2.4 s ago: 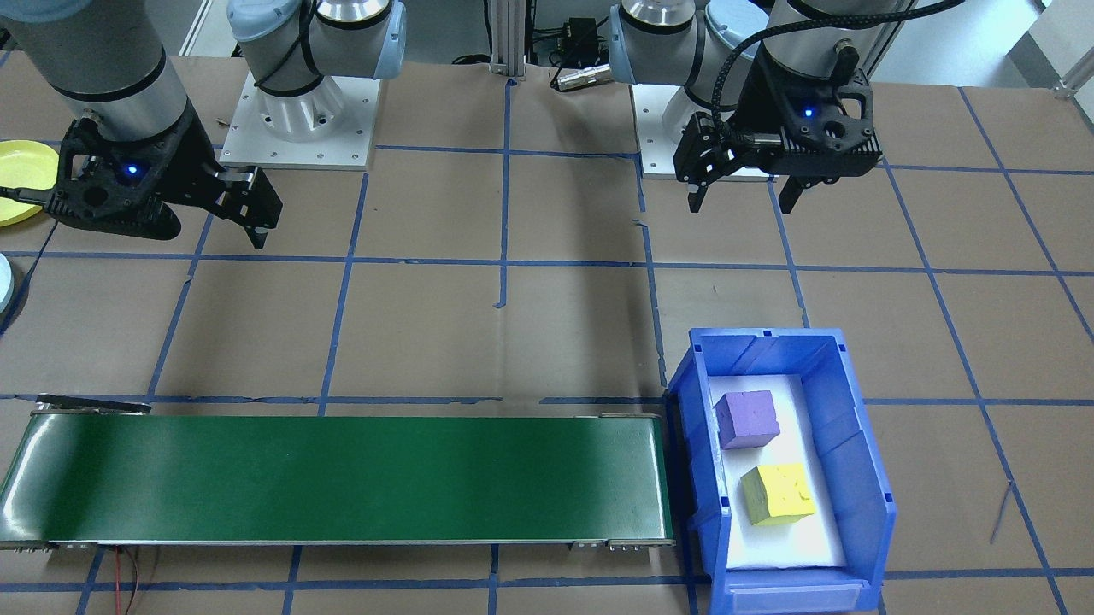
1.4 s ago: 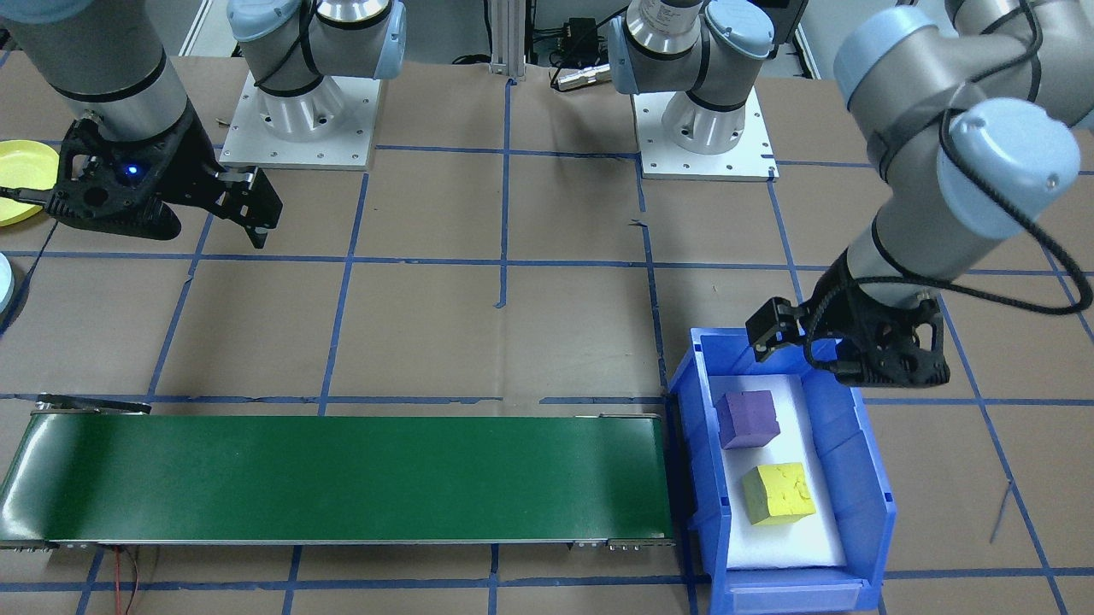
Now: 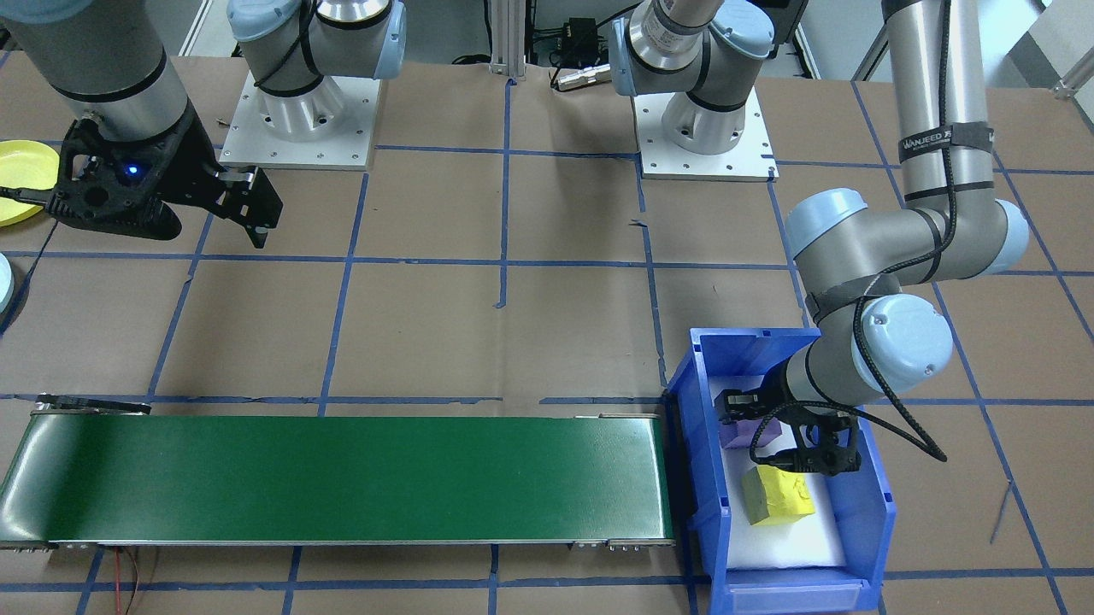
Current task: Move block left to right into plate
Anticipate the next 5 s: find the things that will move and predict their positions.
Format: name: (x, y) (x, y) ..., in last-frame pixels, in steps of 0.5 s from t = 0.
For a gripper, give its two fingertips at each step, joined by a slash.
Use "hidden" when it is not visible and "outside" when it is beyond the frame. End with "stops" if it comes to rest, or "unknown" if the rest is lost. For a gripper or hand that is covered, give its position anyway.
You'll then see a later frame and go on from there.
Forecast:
purple block: (747, 417) (721, 428) (694, 440) (666, 453) (629, 477) (604, 474) (578, 471) (551, 470) (523, 470) (495, 470) (467, 470)
yellow block: (778, 492) (778, 492) (778, 492) (778, 492) (778, 492) (778, 492) (778, 492) (778, 492) (778, 492) (771, 477) (754, 441)
left gripper: (260, 244)/(173, 232) (261, 244)/(174, 232) (262, 243)/(176, 232) (263, 243)/(178, 233) (263, 244)/(178, 234) (296, 325)/(214, 319) (329, 406)/(251, 403) (352, 453)/(286, 445) (371, 486)/(321, 469) (382, 504)/(342, 482) (385, 501)/(347, 478)
right gripper: (725, 422)/(778, 427) (696, 430)/(753, 437) (667, 437)/(727, 446) (636, 448)/(700, 459) (593, 477)/(658, 487) (644, 472)/(714, 487) (695, 468)/(769, 487) (723, 476)/(792, 492) (743, 489)/(803, 500) (746, 480)/(803, 487) (729, 440)/(789, 448)

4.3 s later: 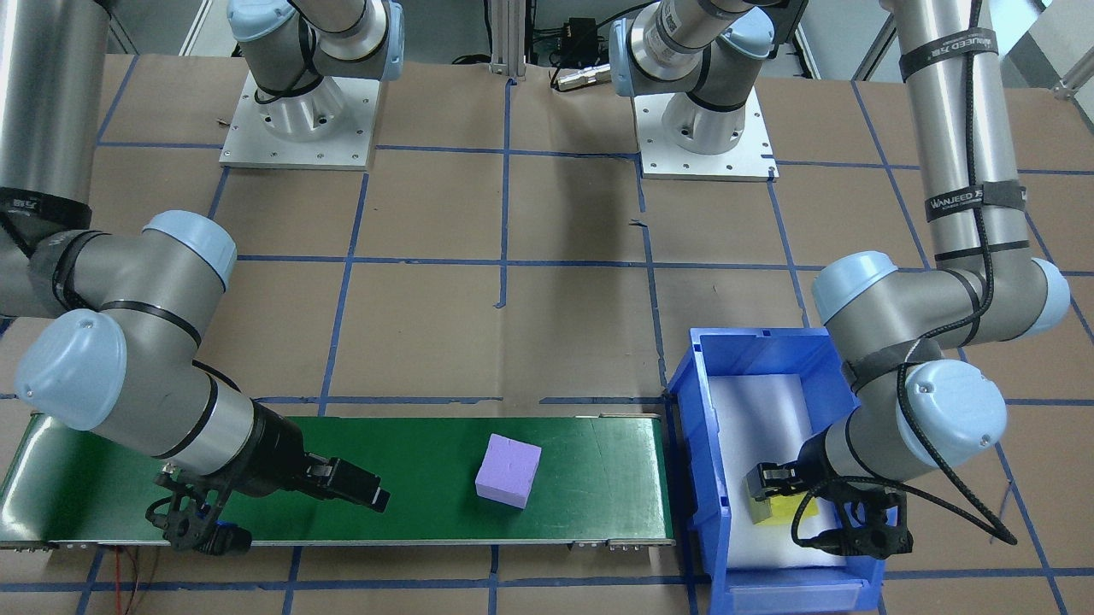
purple block: (508, 470) (479, 470) (450, 470) (422, 470) (397, 470) (333, 459) (270, 448) (215, 439) hidden hidden hidden
yellow block: (778, 492) (761, 456) (744, 420) (722, 392) (667, 412) (645, 431) (622, 451) (600, 468) (574, 467) (547, 466) (521, 466)
left gripper: (381, 506)/(340, 483) (384, 503)/(345, 480) (386, 500)/(350, 476) (389, 498)/(354, 473) (393, 501)/(359, 473) (344, 479)/(296, 460) (294, 458)/(233, 447) (251, 439)/(180, 436) outside outside outside
right gripper: (754, 497)/(809, 504) (737, 457)/(795, 464) (719, 417)/(781, 425) (696, 385)/(761, 394) (638, 400)/(703, 415) (618, 417)/(681, 432) (599, 434)/(659, 449) (591, 435)/(652, 447) (648, 331)/(726, 332) (688, 259)/(778, 255) (706, 230)/(798, 228)

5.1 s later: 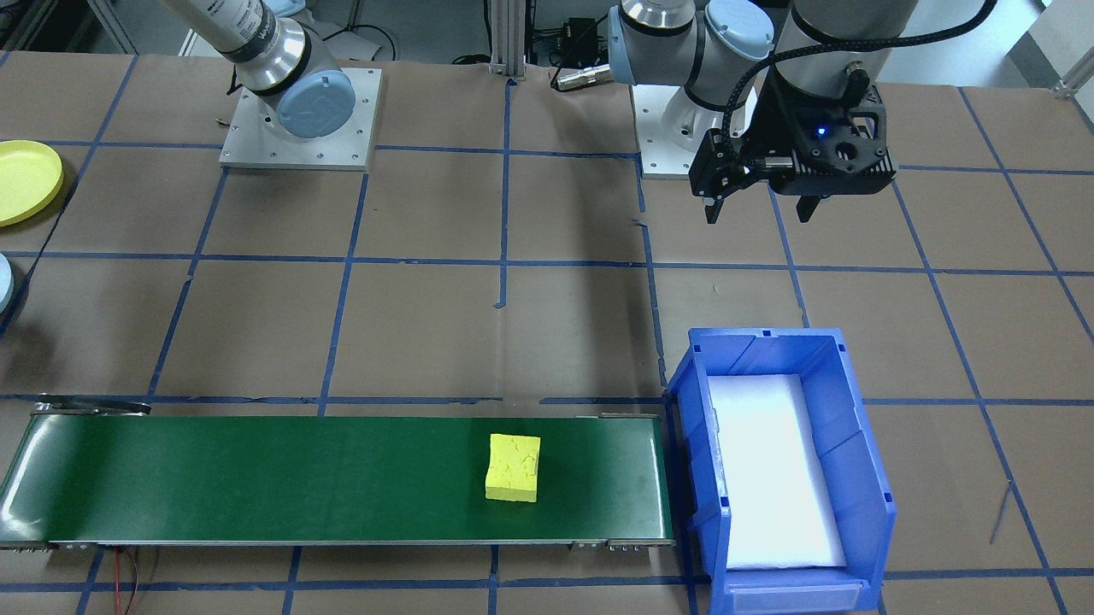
yellow block: (513, 466) (486, 466) (458, 466) (430, 466) (401, 466) (373, 466) (344, 466) (315, 466) (287, 466) hidden hidden
left gripper: outside outside (62, 369)/(27, 357) (190, 418)/(120, 411) (235, 453)/(169, 441) (266, 485)/(210, 467) (281, 500)/(232, 478) (290, 498)/(243, 474) (305, 492)/(259, 463) outside outside
right gripper: (711, 222)/(803, 220) (714, 216)/(805, 215) (718, 209)/(808, 209) (722, 200)/(811, 198) stops

